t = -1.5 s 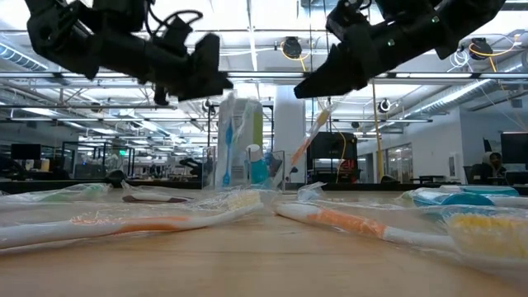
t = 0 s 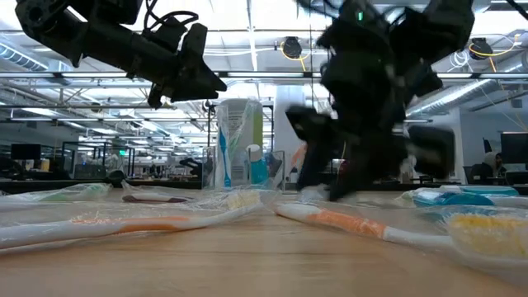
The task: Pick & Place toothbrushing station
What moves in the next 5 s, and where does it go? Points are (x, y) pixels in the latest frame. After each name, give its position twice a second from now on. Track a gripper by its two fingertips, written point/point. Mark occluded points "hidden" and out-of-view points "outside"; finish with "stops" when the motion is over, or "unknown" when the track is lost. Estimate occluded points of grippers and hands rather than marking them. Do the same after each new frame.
wrapped blue toothbrush: (314, 195) (305, 189) (297, 183) (276, 85) (269, 83) (276, 134) (280, 146) stops
small blue mouthwash bottle: (455, 201) (462, 201) (469, 200) stops
robot's left gripper: (219, 95)/(227, 88) (219, 101)/(226, 93) (218, 103)/(226, 96) (218, 104)/(225, 97) (216, 109)/(223, 102) (216, 109)/(223, 104) (219, 110)/(226, 103) (220, 110)/(226, 102) (238, 67)/(241, 54) (248, 13)/outside (223, 148)/(228, 132)
robot's right gripper: (331, 206)/(306, 194) (327, 225)/(313, 217) (299, 180)/(299, 180) (269, 33)/(269, 33) (265, 69)/(265, 69) (275, 101)/(275, 101) (284, 113)/(288, 116) (275, 60)/(281, 66) (324, 14)/(313, 27) (326, 12)/(313, 23) (332, 3)/(318, 16)

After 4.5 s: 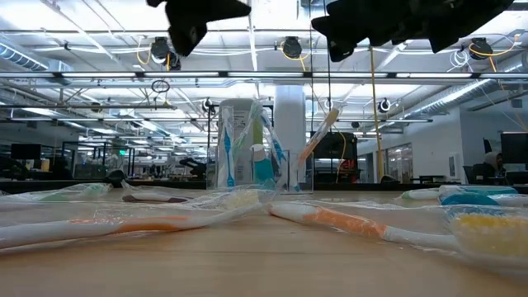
wrapped orange toothbrush: (132, 223) (133, 223) (136, 220) (143, 179) (177, 57) (214, 70) (232, 97) (227, 132) (219, 144) stops
robot's left gripper: (248, 13)/outside (223, 148)/(228, 132) (218, 223)/(223, 223) (220, 186)/(220, 186) (214, 19)/(214, 19) (240, 22)/(240, 22) (251, 52)/(251, 52) (235, 93)/(235, 93) (222, 110)/(222, 110) (219, 109)/(222, 108) (212, 103)/(224, 102)
robot's right gripper: (326, 12)/(313, 23) (332, 3)/(318, 16) outside outside outside outside outside (306, 16)/(305, 19) (307, 21)/(305, 25) (310, 34)/(308, 39) (321, 63)/(319, 69)

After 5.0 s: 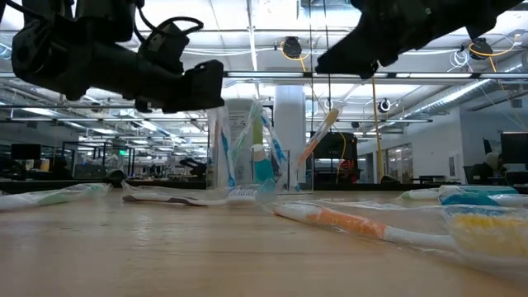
wrapped green toothbrush: (450, 195) (450, 195) (450, 195) (450, 195) (450, 195) (441, 194) (421, 176) (355, 97) (309, 77) (295, 117) (293, 143)
robot's left gripper: (212, 103)/(224, 102) (211, 81)/(222, 79) (219, 122)/(229, 120) (219, 124)/(229, 122) (219, 100)/(228, 96) (218, 86)/(226, 82) (218, 85)/(226, 82) (218, 85)/(227, 81) (218, 86)/(227, 81) (219, 87)/(227, 81) (217, 94)/(225, 89)
robot's right gripper: (321, 63)/(319, 69) (348, 111)/(348, 115) (391, 124)/(392, 126) (454, 152)/(450, 148) (470, 173)/(467, 167) (480, 188)/(477, 185) (440, 161)/(440, 161) (370, 100)/(370, 100) (306, 54)/(306, 54) (303, 85)/(303, 85) (297, 104)/(297, 104)

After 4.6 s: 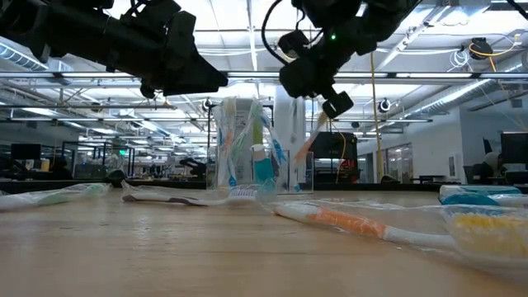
wrapped green toothbrush: (295, 128) (292, 147) (291, 148) (292, 149) (293, 149) (294, 149) (299, 151) (303, 149) stops
robot's left gripper: (219, 87)/(227, 82) (217, 94)/(225, 90) (216, 96)/(224, 92) (215, 98)/(223, 94) (215, 99)/(224, 94) (219, 100)/(226, 93) (218, 100)/(226, 93) (218, 101)/(226, 94) (247, 46)/(254, 34) (232, 67)/(236, 55) (223, 173)/(222, 174)
robot's right gripper: (302, 89)/(302, 89) (295, 105)/(295, 105) (294, 112)/(294, 112) (302, 129)/(301, 127) (310, 116)/(307, 100) (306, 135)/(306, 118) (295, 144)/(298, 130) (290, 96)/(294, 89) (296, 93)/(301, 94) (322, 104)/(322, 113) (327, 111)/(325, 116)

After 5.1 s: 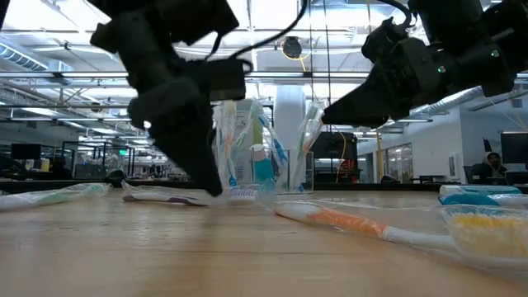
wrapped purple toothbrush: (191, 197) (214, 139) (236, 80) (251, 41) (241, 84) (231, 126) (230, 134) (230, 133) (240, 132) stops
robot's left gripper: (219, 189)/(217, 191) (218, 203)/(217, 203) (260, 60)/(260, 59) (265, 20)/(265, 20) (264, 98)/(264, 98) (238, 112)/(239, 112) (228, 120)/(237, 119) (215, 103)/(232, 102) (190, 43)/(207, 40) (187, 40)/(204, 38) (198, 48)/(214, 42)
robot's right gripper: (328, 114)/(326, 119) (332, 124)/(330, 127) (333, 125)/(330, 128) (333, 126)/(331, 129) (333, 127)/(331, 130) (335, 130)/(332, 132) (335, 130)/(332, 132) (337, 134)/(334, 137) (338, 136)/(336, 139) (376, 118)/(352, 121) (482, 192)/(444, 188)

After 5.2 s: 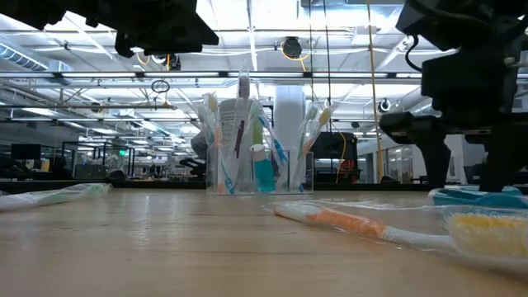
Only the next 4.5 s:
small blue mouthwash bottle: (472, 199) (472, 199) (474, 199) (477, 199) (411, 165) (297, 114) (276, 121) (272, 147) (269, 149) (270, 153)
robot's left gripper: (203, 47)/(218, 40) (203, 47)/(218, 40) (208, 46)/(222, 38) (208, 47)/(223, 38) (208, 53)/(222, 47) (223, 60)/(235, 54) (227, 68)/(239, 63) (227, 73)/(240, 73) stops
robot's right gripper: (478, 198)/(438, 192) (468, 188)/(430, 178) (469, 191)/(434, 178) (477, 208)/(443, 196) (402, 175)/(389, 166) (304, 90)/(298, 82) (285, 106)/(279, 99) (282, 131)/(276, 126) (274, 124)/(265, 111) (281, 111)/(274, 96)

